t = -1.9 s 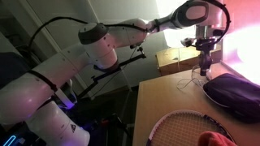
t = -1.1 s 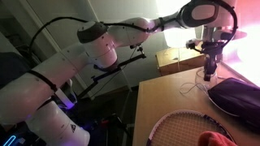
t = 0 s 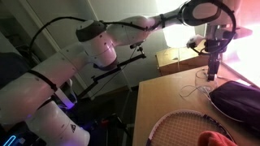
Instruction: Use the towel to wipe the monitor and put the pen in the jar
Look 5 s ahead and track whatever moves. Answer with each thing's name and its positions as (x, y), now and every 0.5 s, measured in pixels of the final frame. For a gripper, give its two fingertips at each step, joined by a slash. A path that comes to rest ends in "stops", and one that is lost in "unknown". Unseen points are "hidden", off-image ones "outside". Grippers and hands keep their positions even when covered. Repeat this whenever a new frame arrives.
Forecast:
black robot gripper: (212, 76)/(211, 80) (212, 61)/(214, 64) (206, 51)/(212, 56) (200, 51)/(212, 52) (203, 57)/(220, 54) (204, 60)/(219, 59) (216, 49)/(229, 51) (231, 41)/(244, 45) (243, 52)/(254, 59) (243, 54)/(251, 62) (238, 51)/(246, 57)

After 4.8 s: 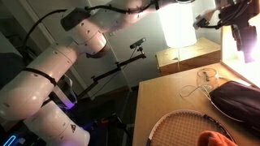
black robot gripper: (243, 54)/(249, 62) (231, 47)/(240, 50) (218, 39)/(230, 39) (209, 42)/(226, 39) (202, 47)/(223, 42) (200, 54)/(222, 47) (199, 60)/(221, 53) (199, 62)/(222, 55) (199, 62)/(222, 55) (197, 63)/(219, 57) (194, 65)/(214, 60)

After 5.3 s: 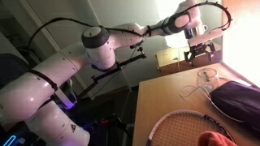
black robot gripper: (193, 67)/(212, 62) (190, 69)/(208, 64) (188, 71)/(205, 66) (191, 70)/(208, 65) (193, 69)/(211, 64) (193, 70)/(211, 64) (194, 72)/(211, 66) (193, 76)/(211, 71) (192, 79)/(209, 75) stops

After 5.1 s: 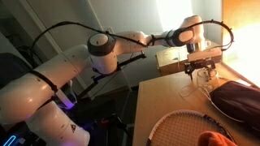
black and white pen: (206, 76) (206, 76) (206, 76) (206, 75) (205, 75) (205, 73) (208, 64) (212, 55) (213, 49) stops
black robot gripper: (192, 80)/(210, 77) (192, 81)/(210, 77) (193, 81)/(211, 77) (197, 79)/(209, 76) (200, 77)/(208, 75) (203, 74)/(206, 74) (207, 66)/(210, 65) (210, 57)/(214, 56) (212, 52)/(216, 51) stops

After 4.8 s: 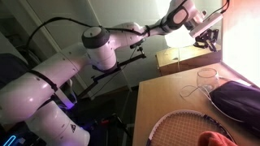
black and white pen: (213, 49) (213, 49) (216, 51) (220, 54) (225, 57) (225, 59) (221, 61) (217, 65) (215, 66) (214, 66) (214, 63)
black robot gripper: (212, 52)/(215, 50) (212, 52)/(215, 50) (215, 53)/(218, 52) (219, 57)/(223, 55) (224, 60)/(228, 59) (224, 62)/(227, 61) (220, 64)/(223, 62) (216, 67)/(219, 66) (214, 68)/(218, 67) (213, 68)/(217, 67) (213, 65)/(216, 63)

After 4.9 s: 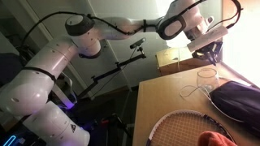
black and white pen: (214, 63) (216, 61) (213, 63) (211, 65) hidden hidden hidden hidden hidden hidden (208, 84)
black robot gripper: (212, 65)/(216, 64) (215, 63)/(219, 61) (212, 65)/(216, 63) (209, 66)/(213, 65) (207, 67)/(211, 66) (205, 68)/(209, 66) (203, 68)/(207, 67) (203, 70)/(207, 69) (204, 72)/(207, 71) (200, 73)/(210, 72) (196, 75)/(214, 73)

